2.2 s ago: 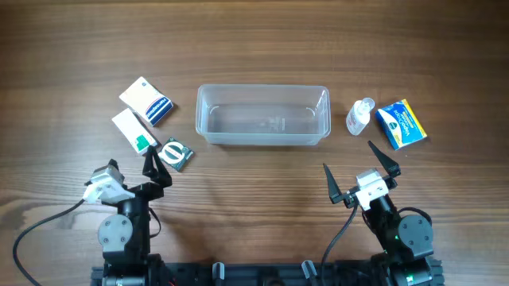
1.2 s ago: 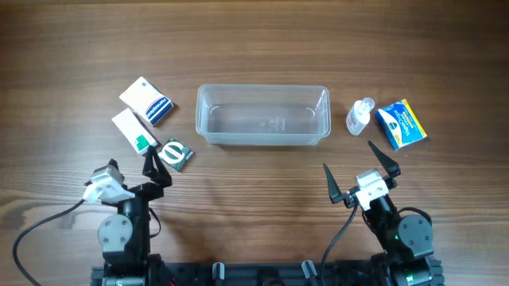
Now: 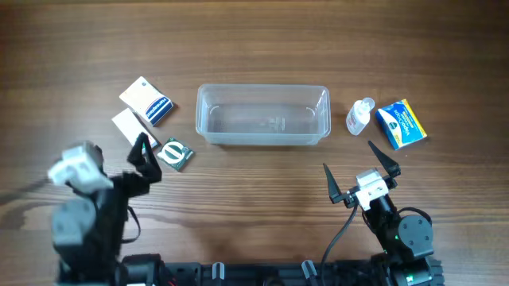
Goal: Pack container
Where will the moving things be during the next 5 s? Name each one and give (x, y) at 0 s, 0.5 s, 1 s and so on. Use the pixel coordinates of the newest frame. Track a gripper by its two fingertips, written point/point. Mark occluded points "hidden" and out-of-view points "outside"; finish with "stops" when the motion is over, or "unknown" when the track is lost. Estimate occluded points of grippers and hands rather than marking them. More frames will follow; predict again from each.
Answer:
left gripper: (96, 146)/(143, 133) (102, 136)/(140, 113) (115, 132)/(149, 105) (120, 127)/(151, 101) (123, 113)/(153, 89) (126, 109)/(156, 85) (128, 112)/(159, 86) (130, 113)/(161, 88) (132, 114)/(162, 90) (134, 113)/(161, 91) (136, 110)/(161, 89)

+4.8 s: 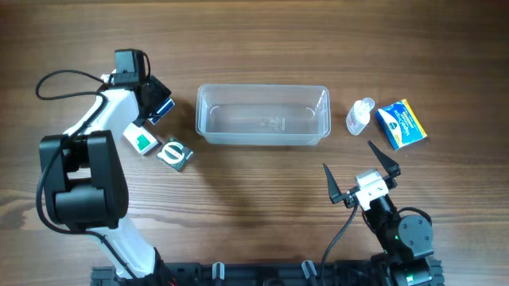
white and blue plaster box: (148, 102) (148, 95) (148, 83) (169, 55) (241, 80) (238, 95) hidden hidden (221, 113) (224, 116) (226, 116)
left gripper: (136, 113)/(161, 92) (135, 106)/(161, 86) (134, 94)/(161, 75) (150, 75)/(184, 60) (220, 96)/(256, 95) (221, 106)/(255, 106) (218, 112)/(251, 112) (204, 111)/(236, 110) (204, 113)/(237, 112) (205, 114)/(238, 114) (211, 114)/(242, 114)

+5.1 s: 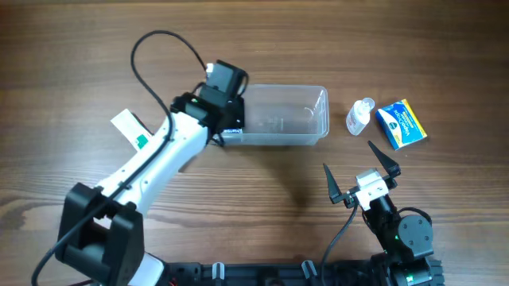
left gripper: (212, 114)/(243, 114) (231, 118)/(259, 118) (239, 118)/(262, 118) (240, 114)/(258, 114) (239, 115)/(254, 115) (234, 113)/(250, 112) (229, 110)/(246, 109) (220, 110)/(240, 109) (218, 112)/(239, 112) (206, 106)/(230, 104) (180, 98)/(209, 93)

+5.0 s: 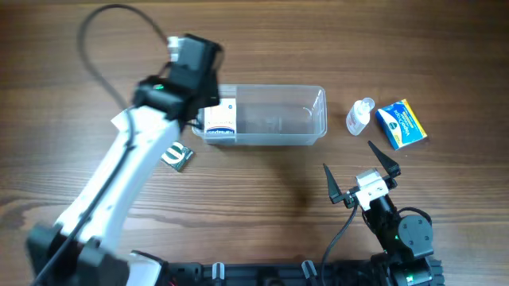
left gripper: (188, 96)/(216, 92) (124, 117)/(153, 99) (107, 129)/(133, 105) (102, 133)/(129, 108) (102, 136)/(131, 110) stops
right gripper: (324, 164)/(369, 141) (324, 164)/(369, 141) (324, 164)/(369, 141) (332, 158)/(361, 144) (344, 151)/(350, 147) (341, 152)/(345, 149) (343, 150)/(347, 146) (338, 150)/(342, 147) (345, 146)/(354, 135) (365, 137)/(422, 147) (352, 160)/(374, 143)

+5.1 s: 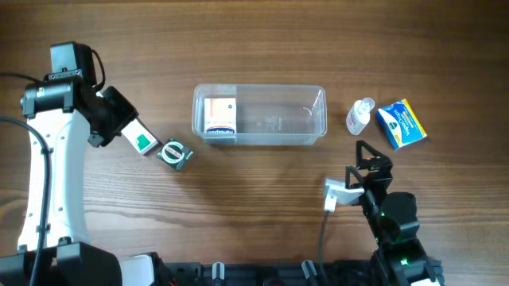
left gripper: (102, 139)/(134, 112) (101, 143)/(137, 109) (99, 149)/(142, 104) stops
right gripper: (348, 167)/(359, 141) (333, 155)/(337, 151) (313, 167)/(316, 163) (316, 162)/(319, 157) (346, 147)/(389, 139) (396, 117)/(464, 110) (440, 124)/(503, 125) (428, 123)/(481, 127) (432, 110)/(477, 120) (447, 94)/(488, 106) (421, 91)/(462, 94)

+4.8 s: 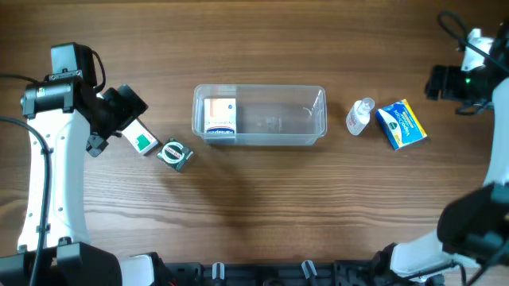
blue and yellow VapoDrops box: (402, 124) (402, 124) (402, 124) (402, 124) (402, 124) (402, 124) (407, 124) (414, 120) (424, 110) (396, 98) (342, 86)
right gripper: (428, 89)/(469, 94) (410, 94)/(452, 95) (397, 95)/(438, 91) (384, 114)/(424, 104) (380, 124)/(420, 111) (382, 122)/(420, 112) (387, 119)/(423, 112) (394, 114)/(431, 109) (405, 103)/(443, 101) (377, 94)/(416, 93) (323, 88)/(364, 85)

